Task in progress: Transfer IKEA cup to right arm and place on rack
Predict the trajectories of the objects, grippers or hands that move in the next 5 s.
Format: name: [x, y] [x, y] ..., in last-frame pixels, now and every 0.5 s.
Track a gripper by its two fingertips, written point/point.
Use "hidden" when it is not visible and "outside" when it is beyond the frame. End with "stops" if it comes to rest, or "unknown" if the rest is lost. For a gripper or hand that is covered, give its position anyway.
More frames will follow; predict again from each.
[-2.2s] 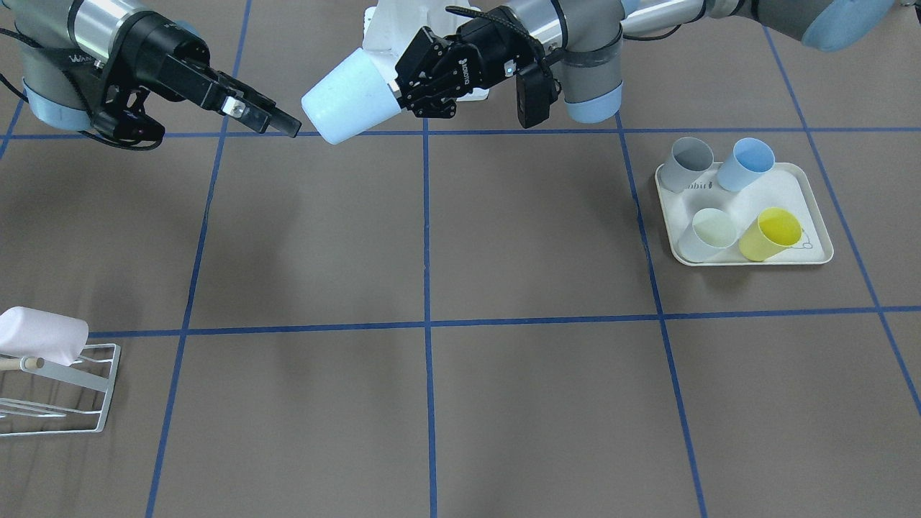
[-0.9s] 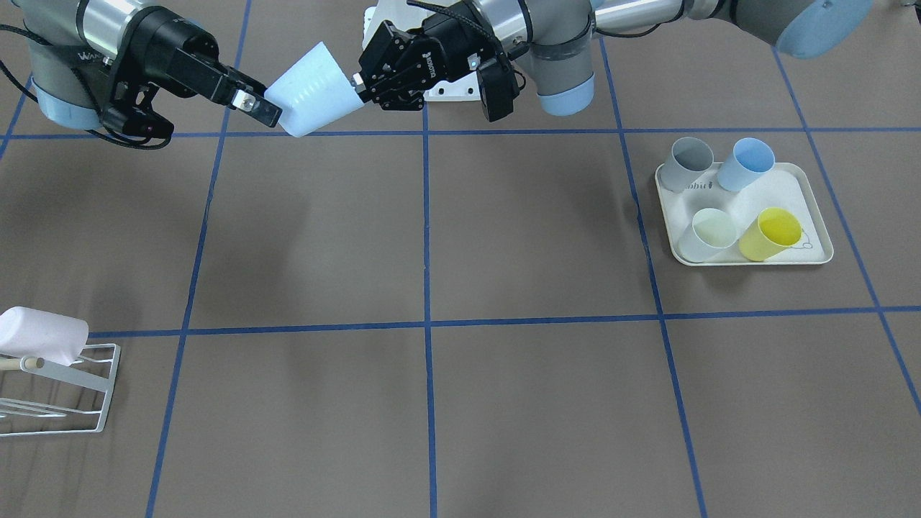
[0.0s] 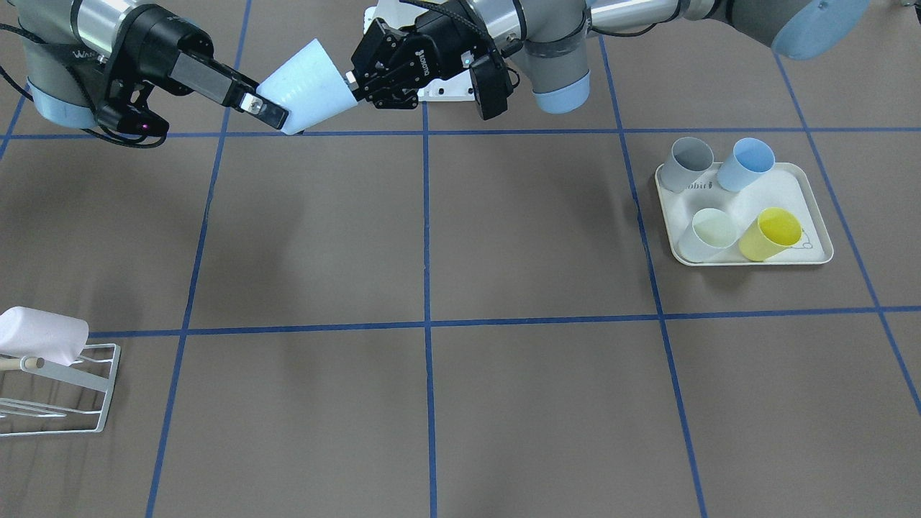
pale blue cup: [307, 88] [304, 90] [302, 93] [237, 137] [142, 203] [52, 265] hidden hidden hidden hidden hidden
robot's left gripper: [330, 104]/[329, 103] [333, 111]/[324, 97] [354, 120]/[324, 72] [373, 132]/[344, 86] [401, 138]/[373, 91] [417, 148]/[388, 101] stops
robot's right gripper: [288, 123]/[306, 128] [288, 121]/[307, 127] [286, 123]/[304, 129] [255, 145]/[272, 154] [163, 206]/[172, 219] [10, 275]/outside outside outside outside outside outside

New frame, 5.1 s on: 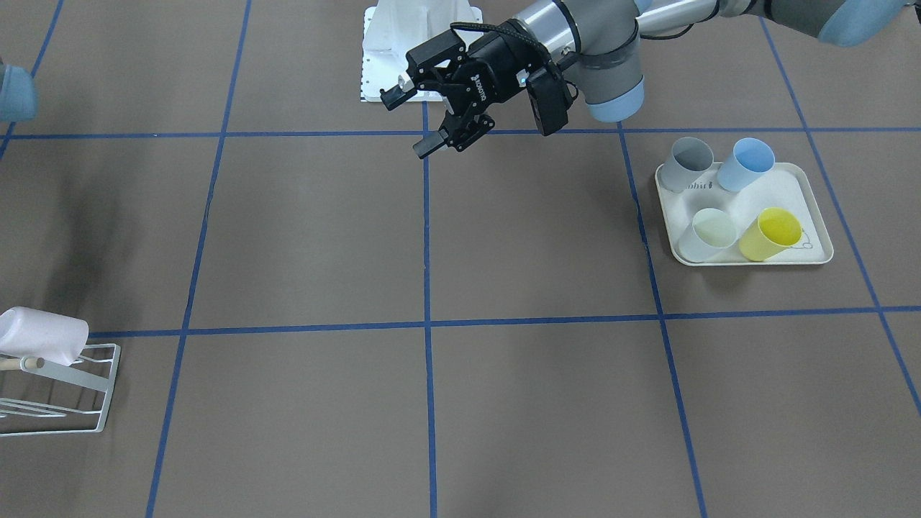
robot's left gripper: [414, 153]/[385, 107] [414, 151]/[384, 105] [413, 149]/[384, 101] [415, 151]/[385, 104] [421, 156]/[391, 108] [519, 202]/[473, 163] [684, 227]/[624, 205] [810, 238]/[751, 214] [861, 239]/[807, 220] [853, 230]/[803, 215] [853, 234]/[805, 222]
robot's right gripper: outside outside outside outside outside outside [24, 310]/outside [66, 288]/[10, 298] [97, 233]/[45, 252] [104, 214]/[53, 236] [102, 213]/[51, 234]

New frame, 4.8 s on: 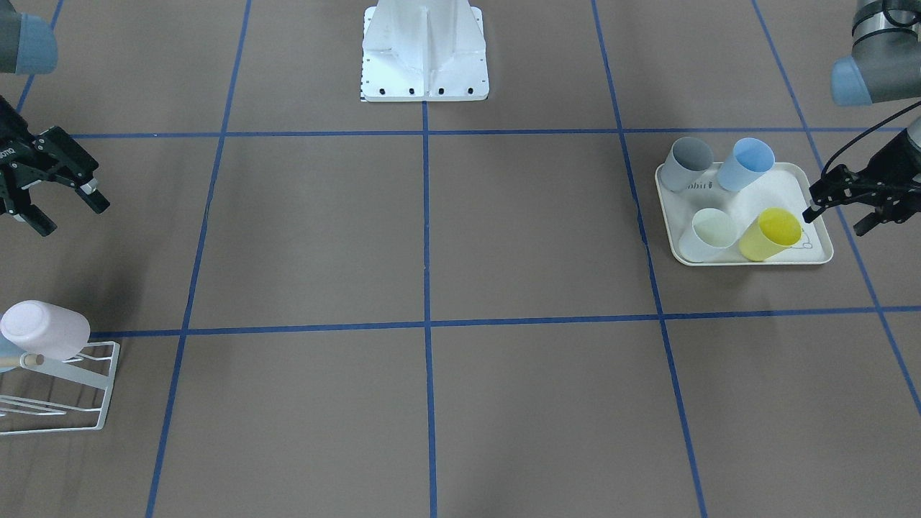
yellow cup: [770, 235] [770, 235] [770, 235] [770, 235] [768, 235] [751, 230] [725, 222] [700, 214] [605, 198] [483, 179] [403, 163]
robot's left gripper: [854, 233]/[806, 220] [834, 234]/[788, 221] [827, 233]/[781, 221] [818, 236]/[774, 225] [801, 247]/[770, 239] [799, 246]/[798, 245] [846, 226]/[844, 225] [766, 227]/[765, 227] [561, 192]/[560, 191] [422, 178]/[421, 177] [425, 182]/[425, 181]
robot's right gripper: [103, 212]/[52, 233] [101, 214]/[50, 234] [102, 214]/[51, 235] [102, 215]/[51, 235] [102, 215]/[51, 235] [103, 217]/[53, 237] [104, 215]/[54, 236] [105, 208]/[62, 227] [126, 188]/[98, 206] [132, 174]/[121, 187] [141, 140]/[150, 155]

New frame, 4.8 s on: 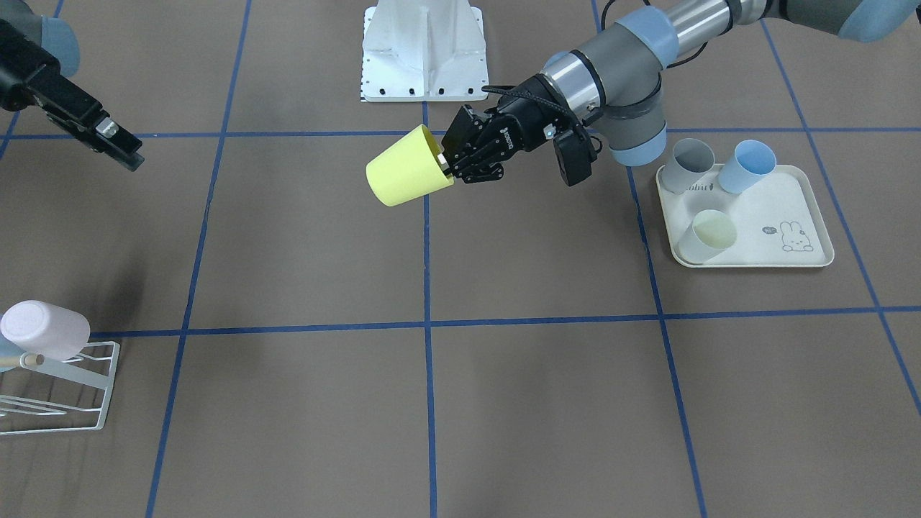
yellow cup: [409, 167] [393, 156] [377, 144] [362, 133] [360, 126] [356, 121] [351, 117] [345, 115] stops
robot's left gripper: [423, 184]/[422, 183] [416, 166]/[415, 165] [387, 168]/[386, 167] [373, 150]/[372, 148] [371, 143]/[371, 142] [364, 138]/[364, 137] [360, 134]/[360, 133] [355, 131]/[354, 130] [350, 133]/[350, 132] stops
robot's right gripper: [139, 152]/[140, 167] [148, 134]/[160, 151] [184, 136]/[199, 153] [224, 130]/[245, 147] [267, 125]/[285, 143] [287, 121]/[304, 139] [290, 116]/[310, 134] [289, 119]/[313, 135] [296, 118]/[319, 134] [303, 117]/[324, 132] [308, 120]/[326, 132]

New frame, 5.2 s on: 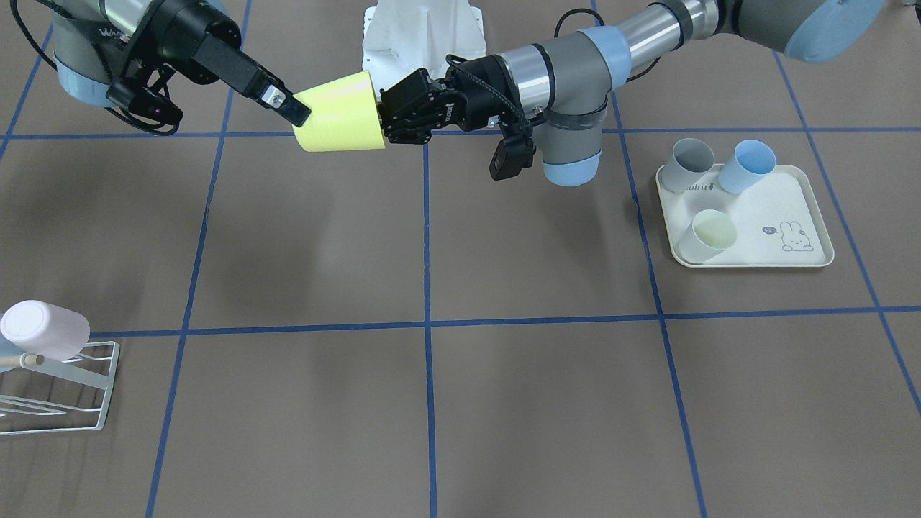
yellow cup: [340, 114] [302, 145] [263, 176] hidden hidden hidden hidden hidden hidden hidden hidden
robot's left gripper: [346, 133]/[345, 129] [365, 158]/[358, 126] [404, 225]/[385, 187] [428, 263]/[395, 226] [434, 269]/[400, 233] [438, 271]/[404, 236] [444, 275]/[411, 242] stops
robot's right gripper: [310, 121]/[326, 132] [303, 122]/[320, 135] [238, 171]/[248, 186] [118, 258]/[99, 268] outside outside outside outside outside outside outside

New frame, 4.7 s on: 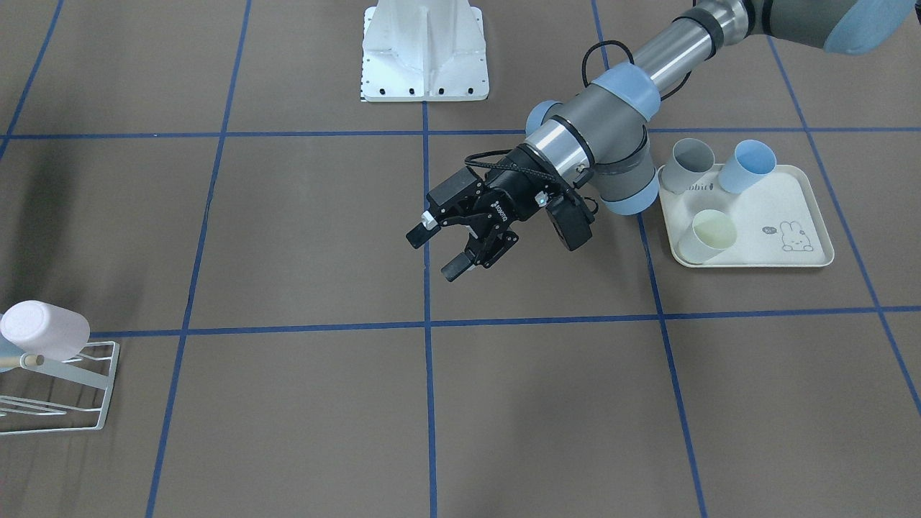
robot's left gripper: [443, 277]/[411, 245] [443, 277]/[411, 244] [443, 276]/[410, 244] [456, 284]/[420, 249] [619, 339]/[567, 306] [847, 335]/[779, 306] [873, 263]/[813, 243] [851, 200]/[801, 183] [823, 183]/[778, 165] [791, 175]/[749, 157] [765, 172]/[744, 163]

